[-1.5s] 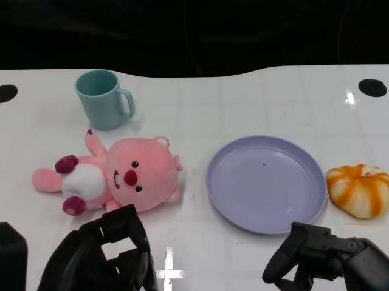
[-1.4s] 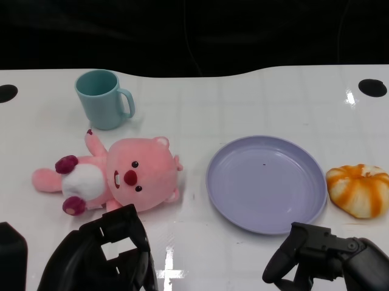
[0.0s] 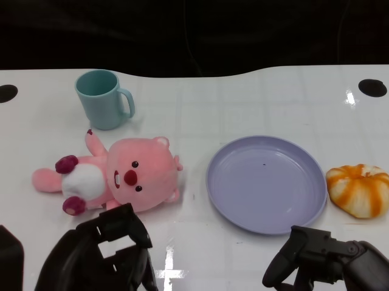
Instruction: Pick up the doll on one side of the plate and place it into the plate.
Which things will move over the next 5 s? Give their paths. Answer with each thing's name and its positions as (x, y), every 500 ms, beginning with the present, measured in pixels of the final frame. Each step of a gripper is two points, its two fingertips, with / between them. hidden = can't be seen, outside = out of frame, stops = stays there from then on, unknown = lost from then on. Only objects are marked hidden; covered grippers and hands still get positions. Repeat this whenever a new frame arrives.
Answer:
pink plush doll: (114, 176) (114, 176) (114, 176) (114, 175) (113, 172) (113, 169) (114, 172) (116, 179) (126, 168) (176, 151) (224, 152)
left gripper: (157, 290)/(151, 247) (144, 238)/(141, 185) (118, 201)/(118, 138) (106, 193)/(107, 127) (103, 190)/(105, 137) (100, 186)/(103, 147) (101, 188)/(103, 156) (105, 194)/(104, 164) (113, 181)/(113, 152) (162, 160)/(164, 130) (208, 158)/(208, 126)
right gripper: (274, 285)/(265, 284) (270, 281)/(261, 281) (268, 281)/(259, 280) (267, 282)/(258, 281) (267, 284)/(258, 283) (267, 285)/(258, 284) (268, 286)/(259, 285) (268, 286)/(259, 285) (266, 285)/(257, 284) (262, 287)/(252, 286) (257, 289)/(248, 288)

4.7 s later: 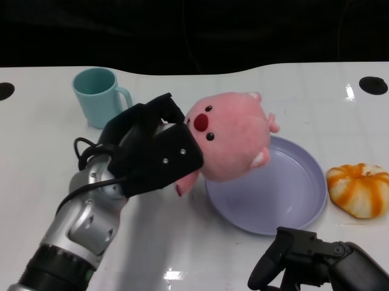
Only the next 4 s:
pink plush doll: (196, 144) (243, 156) (254, 170) (256, 179) stops
left gripper: (182, 152)/(185, 121) (225, 163)/(224, 130) (242, 167)/(241, 116) (241, 176)/(242, 109) (225, 196)/(227, 119) (200, 202)/(214, 155) (170, 260)/(187, 228) (160, 283)/(166, 253) (155, 290)/(152, 263)
right gripper: (260, 288)/(250, 287) (255, 289)/(246, 288) (257, 288)/(248, 287) (260, 286)/(251, 285) (263, 285)/(254, 284) (265, 283)/(256, 283) stops

